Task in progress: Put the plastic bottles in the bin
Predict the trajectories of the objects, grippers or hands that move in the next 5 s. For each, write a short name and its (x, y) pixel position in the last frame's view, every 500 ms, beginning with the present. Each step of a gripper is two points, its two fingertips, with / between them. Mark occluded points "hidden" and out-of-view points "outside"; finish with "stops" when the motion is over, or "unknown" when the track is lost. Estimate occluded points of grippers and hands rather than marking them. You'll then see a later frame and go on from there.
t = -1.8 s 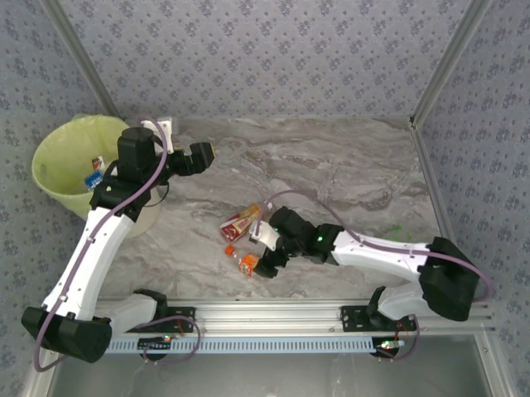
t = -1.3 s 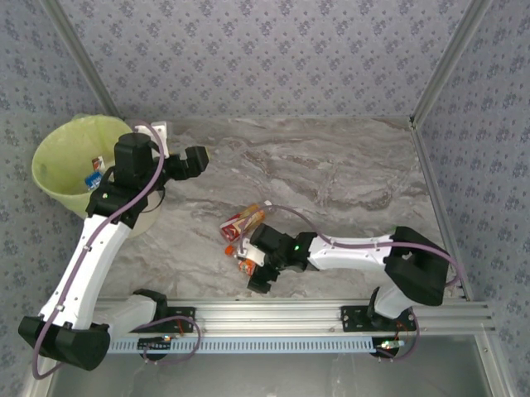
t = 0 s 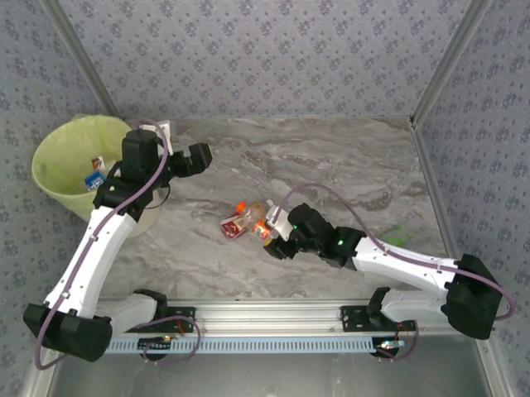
clear bottle with orange label and cap: (258, 225) (261, 194) (249, 177) (242, 175) (229, 167) (215, 159) (179, 146) hidden hidden hidden (111, 160)
robot's left gripper: (178, 156)/(206, 150) (206, 156)/(226, 145) (225, 161)/(243, 151) (235, 155)/(243, 152) (233, 154)/(238, 152) (207, 135)/(215, 134) (162, 120)/(172, 119) (78, 107)/(90, 103) (39, 134)/(58, 124) (89, 128)/(128, 116) (203, 156)/(235, 161)
robot's right gripper: (266, 242)/(276, 228) (262, 214)/(275, 203) (248, 198)/(261, 187) (240, 197)/(252, 186) (237, 199)/(254, 184) (244, 188)/(269, 172) (274, 176)/(302, 172) (290, 175)/(319, 175) (291, 176)/(320, 176) (293, 178)/(322, 178) (302, 179)/(332, 183)

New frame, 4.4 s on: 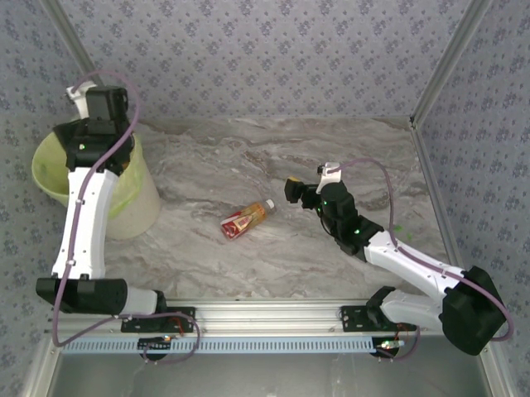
amber bottle with red label and white cap: (246, 220) (246, 220) (246, 220) (246, 220) (247, 220) (248, 216) (246, 198) (223, 161) (165, 108) (101, 111) (103, 141)
robot's left gripper: (66, 132)/(105, 117) (187, 147)/(221, 149) (227, 190)/(253, 201) (235, 216)/(255, 233) (240, 215)/(252, 229) (242, 214)/(253, 225) (244, 194)/(257, 205) (226, 164)/(242, 173) (173, 110)/(196, 114) (84, 120)/(107, 111) (81, 150)/(101, 134)
robot's right gripper: (292, 178)/(321, 178) (300, 179)/(329, 182) (310, 183)/(339, 189) (314, 185)/(343, 192) (316, 186)/(345, 194) (316, 186)/(345, 194) (308, 186)/(337, 190) (301, 184)/(330, 187) (292, 180)/(320, 182) stops

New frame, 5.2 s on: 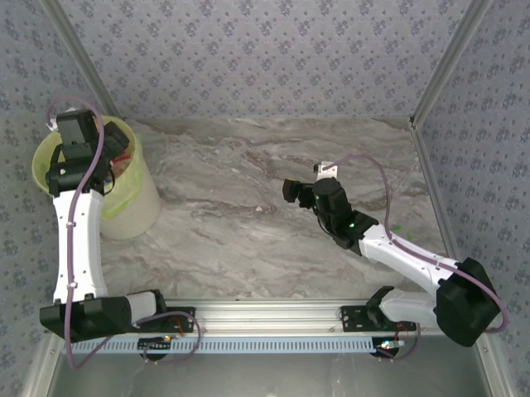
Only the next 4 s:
clear bottle with orange label and cap: hidden hidden hidden (102, 165) (92, 163) (89, 163) (88, 163) stops
amber bottle with red label and white cap: (111, 155) (114, 152) hidden (114, 152) (105, 148) (103, 147) (101, 147) stops
white bin with yellow-green liner: (96, 176) (96, 176) (96, 176) (95, 176) (88, 174) (87, 174) (86, 174) stops
robot's left gripper: (89, 152)/(112, 134) (91, 145)/(119, 124) (154, 139)/(185, 135) (162, 176)/(193, 177) (155, 194)/(184, 195) (161, 188)/(188, 189) (153, 190)/(181, 188) stops
robot's right gripper: (290, 180)/(319, 181) (290, 180)/(319, 181) (293, 178)/(322, 180) (329, 168)/(360, 175) (363, 176)/(393, 188) (366, 190)/(396, 200) (364, 196)/(393, 203) (358, 191)/(386, 194) (360, 187)/(389, 191)

